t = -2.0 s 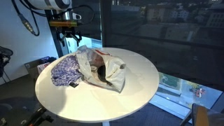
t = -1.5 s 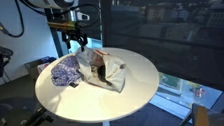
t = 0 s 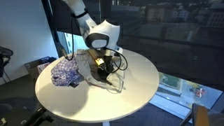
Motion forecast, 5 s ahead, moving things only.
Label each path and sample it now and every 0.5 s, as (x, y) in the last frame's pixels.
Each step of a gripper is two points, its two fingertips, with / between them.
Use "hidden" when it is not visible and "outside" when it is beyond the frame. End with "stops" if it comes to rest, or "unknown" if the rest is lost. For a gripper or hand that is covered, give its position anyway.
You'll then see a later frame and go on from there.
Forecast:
dark sunglasses: hidden hidden hidden hidden hidden (110, 74) (104, 71) (92, 66) (83, 59) (77, 54) (73, 58)
gripper: (107, 74)/(101, 66) (108, 76)/(102, 69) (109, 76)/(103, 70) (110, 80)/(104, 74) (112, 81)/(107, 76) (111, 78)/(109, 77) (108, 73)/(106, 71) (93, 67)/(90, 66) (85, 59)/(82, 58) (76, 50)/(72, 49) (71, 57)/(67, 57)

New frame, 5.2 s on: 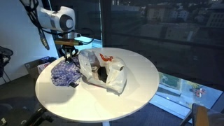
gripper: (71, 62)/(67, 61) (79, 58)/(70, 58) (89, 51)/(77, 50) (93, 59)/(83, 55) (97, 66)/(89, 58) (100, 66)/(94, 56) (99, 67)/(93, 56) (101, 74)/(96, 63) (98, 82)/(97, 71) (101, 87)/(102, 75) (105, 87)/(107, 78)

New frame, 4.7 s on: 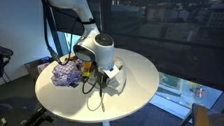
black bowl: (106, 74) (106, 74) (106, 73) (104, 70) (101, 69) (96, 71) (93, 72) (97, 70) (96, 64) (92, 54) (89, 44)
white plastic bag: (104, 74) (104, 74) (104, 73) (104, 72) (104, 71) (105, 70) stops
gripper: (103, 87)/(105, 76) (106, 86)/(107, 80) (109, 82)/(109, 81) (111, 80)/(111, 79) (107, 71)/(107, 71) (92, 79)/(92, 78) (94, 84)/(94, 83) (101, 86)/(102, 85) (98, 81)/(98, 80) (101, 70)/(101, 69) (101, 52)/(100, 52)

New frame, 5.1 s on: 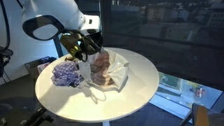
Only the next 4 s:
black bowl: (89, 43) (70, 41) (54, 53) (52, 57) (52, 61) (59, 67) (56, 87) (58, 90) (59, 91)
gripper: (99, 51)/(99, 50) (81, 46)/(80, 46) (68, 54)/(67, 54) (64, 60)/(63, 60) (68, 66)/(67, 65) (73, 67)/(72, 66) (76, 66)/(69, 64) (80, 65)/(69, 61) (84, 66)/(73, 62)

